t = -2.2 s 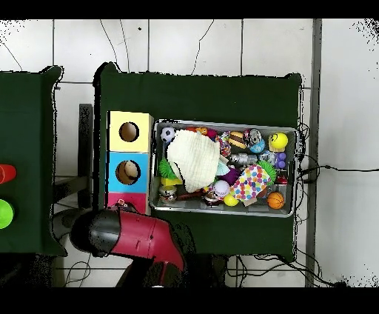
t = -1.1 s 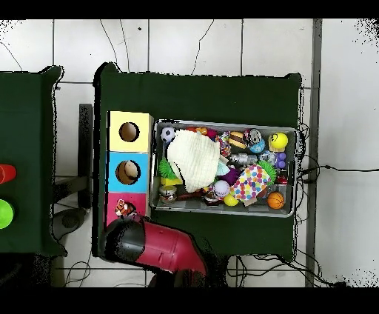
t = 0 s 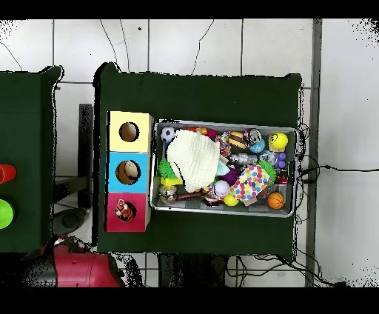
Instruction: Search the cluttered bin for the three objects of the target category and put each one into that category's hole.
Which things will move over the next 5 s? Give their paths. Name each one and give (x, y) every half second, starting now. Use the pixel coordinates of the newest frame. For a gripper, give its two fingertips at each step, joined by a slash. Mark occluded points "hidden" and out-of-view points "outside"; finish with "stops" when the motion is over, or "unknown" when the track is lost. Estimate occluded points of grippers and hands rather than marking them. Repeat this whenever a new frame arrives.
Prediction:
gripper: (78, 239)/(89, 245) (89, 223)/(99, 229) (98, 212)/(108, 218) (99, 213)/(108, 218) (97, 217)/(106, 223) (76, 233)/(87, 239) (73, 237)/(84, 243) (84, 226)/(94, 233) (115, 213)/(125, 221) (140, 221)/(149, 229) (141, 226)/(150, 233)

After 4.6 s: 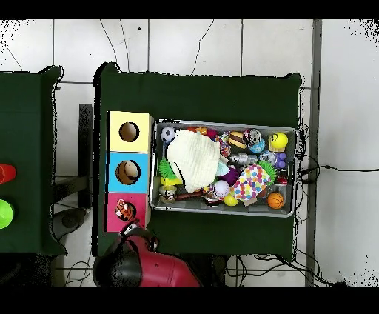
gripper: (142, 221)/(151, 229) (141, 227)/(150, 234) (137, 226)/(147, 233) (127, 238)/(138, 245) (124, 237)/(135, 244) (125, 231)/(135, 238) (123, 230)/(133, 236) (123, 228)/(133, 234) stops

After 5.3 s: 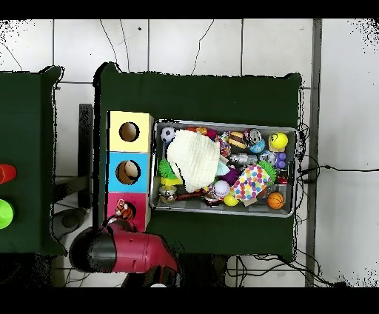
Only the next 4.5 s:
gripper: (126, 220)/(136, 227) (124, 207)/(134, 214) (119, 199)/(129, 206) (117, 193)/(128, 200) (120, 193)/(131, 200) (135, 189)/(146, 196) (165, 190)/(175, 196) (189, 188)/(199, 193) (200, 182)/(209, 187) (196, 177)/(206, 181)

